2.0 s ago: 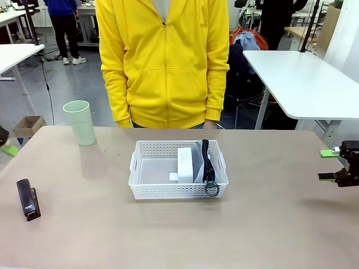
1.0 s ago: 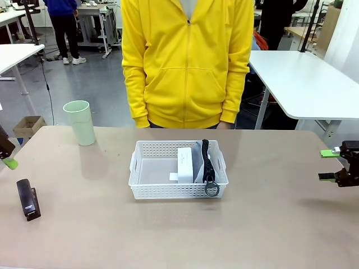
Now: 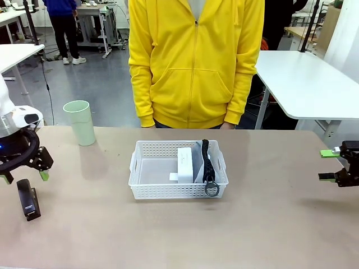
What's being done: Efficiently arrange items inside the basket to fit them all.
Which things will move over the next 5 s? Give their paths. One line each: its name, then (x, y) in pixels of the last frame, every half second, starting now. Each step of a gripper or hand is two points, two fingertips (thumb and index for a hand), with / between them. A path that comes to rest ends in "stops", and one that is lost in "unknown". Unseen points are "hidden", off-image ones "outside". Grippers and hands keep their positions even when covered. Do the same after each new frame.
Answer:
black stapler: (29, 200) (29, 200) (29, 200) (29, 200) (29, 200) (29, 200) (29, 200) (30, 200) (31, 200) (39, 187) (33, 178)
robot's left gripper: (45, 180)/(12, 182) (39, 185)/(8, 187) (44, 184)/(12, 195) (46, 176)/(13, 190) (46, 179)/(14, 193) (47, 194)/(14, 207) (46, 196)/(12, 208) (44, 197)/(19, 206) (38, 199)/(25, 204) (46, 192)/(34, 198) (48, 165)/(42, 173)

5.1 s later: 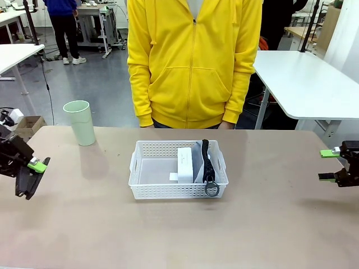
black stapler: (31, 177) (38, 177) (48, 172) (97, 156) (134, 154) (147, 163) (151, 169) (153, 172) (154, 173) (154, 173) (159, 172)
hand on the left: (156, 138)/(152, 145) (156, 138)/(152, 145) (156, 138)/(152, 145) (157, 137)/(153, 145) (157, 137)/(153, 144) outside outside outside outside (153, 127)/(150, 133) (155, 134)/(154, 144)
hand on the right: (218, 136)/(221, 143) (218, 136)/(221, 143) (218, 136)/(221, 143) (217, 135)/(220, 142) (217, 135)/(220, 142) (217, 135)/(220, 142) (216, 135)/(219, 142) (215, 135)/(218, 142) (212, 134)/(216, 141) (203, 130)/(207, 136) (190, 131)/(196, 140)
robot's left gripper: (45, 169)/(40, 176) (49, 172)/(44, 177) (53, 167)/(48, 171) (114, 147)/(105, 150) (146, 146)/(138, 144) (159, 165)/(152, 160) (161, 174)/(155, 169) (166, 176)/(152, 165) (167, 174)/(152, 161) (151, 144)/(136, 141) (37, 117)/(38, 135)

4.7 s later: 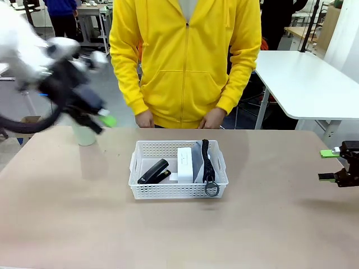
black stapler: (154, 173) (162, 171) (171, 169) (176, 168) stops
hand on the left: (153, 127)/(150, 133) (157, 138)/(157, 151) (161, 150)/(165, 168) (163, 156)/(169, 178) outside outside outside outside (155, 138)/(151, 146) (158, 138)/(154, 145) (160, 137)/(156, 144)
hand on the right: (199, 128)/(203, 134) (184, 133)/(191, 144) (170, 137)/(178, 153) (169, 139)/(178, 155) (190, 137)/(195, 148) (202, 135)/(205, 143) (201, 135)/(204, 142) (203, 135)/(206, 143) (212, 135)/(215, 143) (220, 135)/(224, 142) (223, 135)/(226, 143)
robot's left gripper: (110, 125)/(101, 132) (5, 117)/(11, 140) outside/(0, 144) outside outside/(0, 142) (17, 116)/(20, 136) (36, 112)/(35, 127) (39, 106)/(36, 122) (42, 112)/(39, 122) (53, 127)/(49, 119) (61, 130)/(57, 122)

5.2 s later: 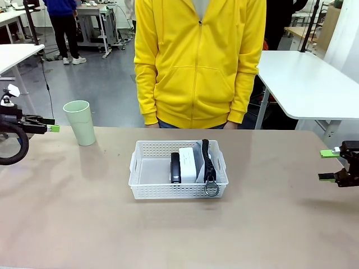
light green plastic cup: (81, 123) (81, 123) (81, 123) (82, 121) (83, 121) (86, 120) (86, 120) (86, 120) (85, 120) (74, 117) (54, 120)
robot's left gripper: (59, 129)/(55, 122) (61, 136)/(58, 124) (72, 141)/(70, 127) (81, 139)/(78, 126) (89, 138)/(87, 126) (95, 133)/(93, 122) (93, 124)/(91, 113) (94, 115)/(94, 114) (93, 118)/(92, 112) (81, 111)/(80, 104) (61, 110)/(59, 114)

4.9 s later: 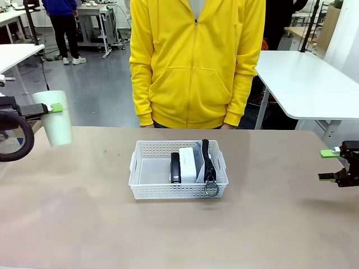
light green plastic cup: (55, 118) (52, 129) (56, 131) (61, 132) (101, 143) (129, 145) (139, 147) (143, 153) (147, 159) (150, 161) (154, 164)
robot's left gripper: (62, 105)/(59, 108) (59, 116)/(59, 125) (59, 118)/(59, 126) (72, 120)/(66, 132) (120, 137)/(100, 143) (148, 138)/(124, 138) (157, 137)/(131, 139) (156, 138)/(131, 140) (162, 149)/(137, 152) (169, 159)/(145, 160) (169, 161)/(145, 162)

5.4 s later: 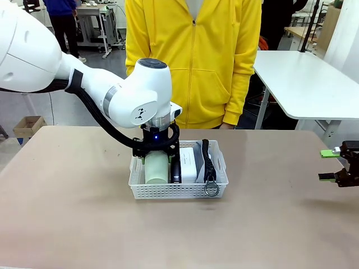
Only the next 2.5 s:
robot's left gripper: (170, 161)/(145, 162) (169, 161)/(144, 161) (166, 144)/(140, 146) (132, 118)/(105, 130) (51, 132)/(45, 152) (43, 134)/(44, 153)

